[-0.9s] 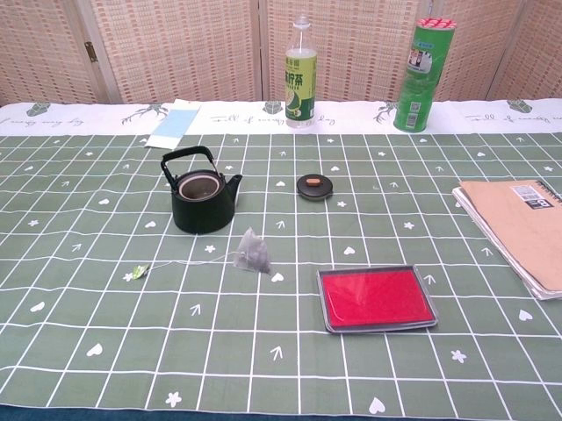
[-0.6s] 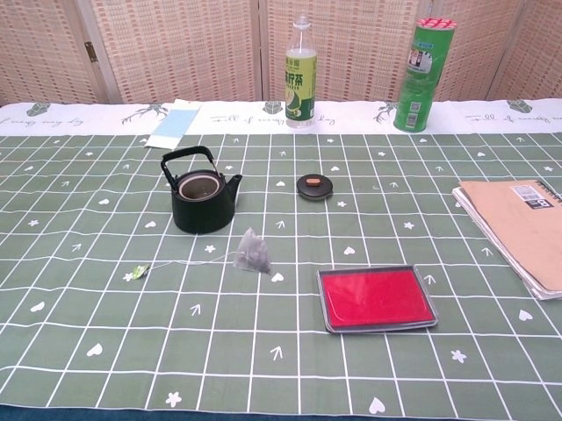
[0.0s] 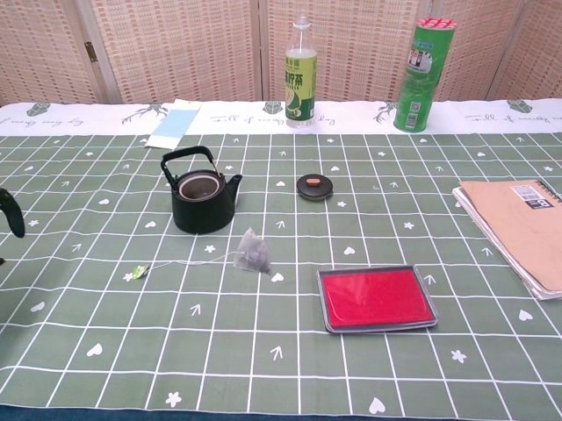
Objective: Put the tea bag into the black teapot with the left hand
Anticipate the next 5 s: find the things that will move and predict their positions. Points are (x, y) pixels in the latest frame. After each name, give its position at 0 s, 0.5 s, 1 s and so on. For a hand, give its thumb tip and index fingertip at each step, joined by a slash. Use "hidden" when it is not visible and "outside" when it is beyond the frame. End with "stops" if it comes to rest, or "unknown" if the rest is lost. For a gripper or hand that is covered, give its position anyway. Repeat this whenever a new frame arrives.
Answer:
pyramid tea bag: (252, 253) (252, 253) (252, 253) (252, 253) (252, 253) (252, 253) (252, 253) (252, 253) (251, 253) (244, 247) (228, 217)
left robot hand: (3, 261)/(20, 235) (106, 268)/(113, 249) (123, 275)/(130, 253) (132, 278)/(136, 261) (139, 278)/(141, 264) (141, 277)/(137, 267) (136, 274)/(130, 267) (134, 263)/(128, 257) (143, 215)/(139, 209) (173, 155)/(170, 148) (194, 109)/(191, 103)

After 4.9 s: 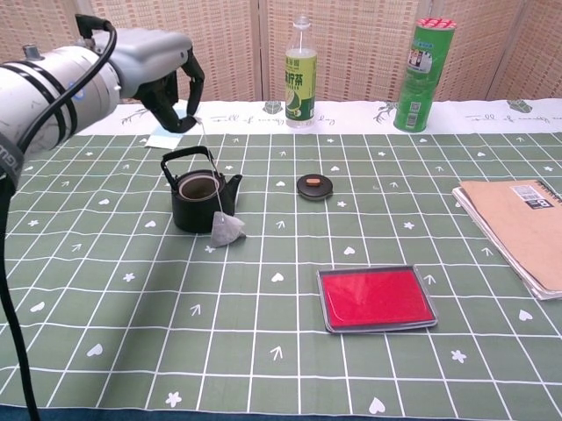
pyramid tea bag: (226, 230) (237, 167) (207, 153) (198, 156) (196, 181) (198, 187) (198, 188) (198, 191) stops
left robot hand: (194, 120)/(191, 114) (194, 63)/(191, 58) (175, 43)/(171, 36) (155, 46)/(152, 39) (130, 91)/(126, 84) (113, 150)/(109, 143) (122, 232)/(117, 226) (123, 272)/(118, 265) (118, 271)/(120, 218) (59, 246)/(76, 150) (1, 224)/(26, 114)

